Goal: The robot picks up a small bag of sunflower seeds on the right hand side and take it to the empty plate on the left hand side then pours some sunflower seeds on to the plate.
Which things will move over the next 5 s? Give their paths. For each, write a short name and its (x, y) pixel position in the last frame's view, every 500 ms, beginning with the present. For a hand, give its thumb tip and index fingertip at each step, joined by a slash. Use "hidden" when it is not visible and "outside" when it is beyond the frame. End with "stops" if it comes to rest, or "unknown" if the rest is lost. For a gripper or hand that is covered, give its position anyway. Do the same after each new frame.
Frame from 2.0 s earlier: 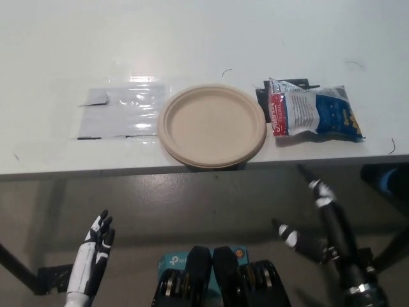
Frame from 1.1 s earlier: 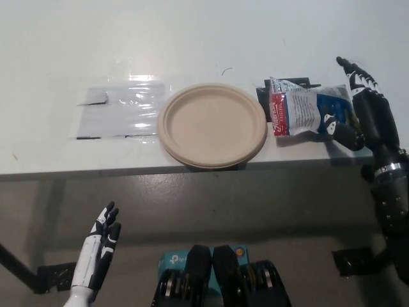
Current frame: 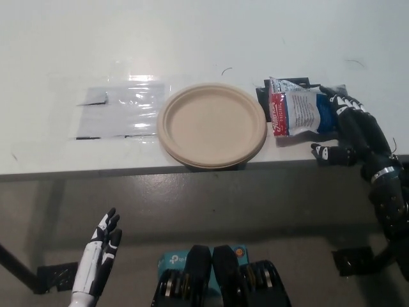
red, white and blue sunflower seed bag: (313, 110) (313, 110) (313, 110) (314, 108) (320, 107) (324, 106) (316, 88) (300, 67) (278, 74) (256, 77) (239, 78)
left robot hand: (118, 230)/(114, 209) (118, 231)/(113, 209) (117, 232)/(112, 210) (115, 234)/(110, 212) (111, 234)/(106, 212) (107, 233)/(103, 210) (108, 231)/(103, 208) (108, 229)/(104, 207) (109, 226)/(104, 203) stops
right robot hand: (313, 146)/(321, 88) (313, 144)/(322, 90) (306, 139)/(315, 83) (306, 132)/(315, 85) (312, 127)/(327, 80) (318, 123)/(330, 80) (309, 105)/(316, 68) (296, 85)/(299, 48) (280, 89)/(273, 56) (264, 85)/(252, 61) (251, 84)/(238, 66)

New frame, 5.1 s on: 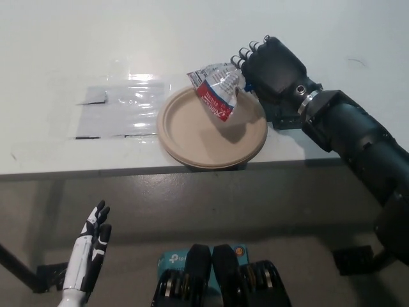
red, white and blue sunflower seed bag: (236, 78) (235, 80) (234, 87) (235, 87) (235, 83) (243, 71) (271, 57) (309, 64) (327, 79) (309, 91) (288, 104)
left robot hand: (108, 225)/(103, 201) (107, 225)/(103, 201) (107, 224)/(103, 200) (108, 224)/(103, 200) (108, 224)/(103, 200) (108, 224)/(104, 200) (107, 226)/(103, 201) (106, 230)/(101, 206) stops
right robot hand: (249, 84)/(236, 67) (247, 85)/(234, 69) (245, 92)/(232, 78) (244, 93)/(230, 79) (244, 89)/(231, 76) (251, 78)/(240, 60) (275, 67)/(270, 40) (305, 78)/(308, 45) (319, 93)/(325, 62) (302, 107)/(312, 67) (285, 124)/(298, 72)

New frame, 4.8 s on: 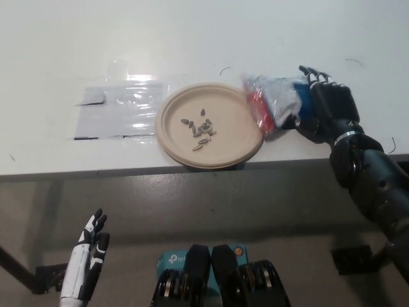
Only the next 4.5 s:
red, white and blue sunflower seed bag: (290, 104) (286, 104) (282, 106) (277, 110) (279, 112) (282, 118) stops
left robot hand: (106, 233)/(100, 209) (106, 233)/(100, 209) (106, 233)/(100, 208) (105, 232)/(100, 207) (105, 230)/(100, 204) (105, 230)/(100, 203) (105, 230)/(100, 203) (106, 223)/(101, 198) (110, 197)/(106, 170) (113, 197)/(110, 169)
right robot hand: (284, 123)/(301, 68) (286, 125)/(295, 79) (286, 125)/(289, 79) (277, 134)/(275, 88) (281, 134)/(276, 90) (289, 143)/(282, 94) (293, 137)/(295, 87) (286, 163)/(294, 92) (259, 210)/(281, 131) (259, 223)/(287, 150)

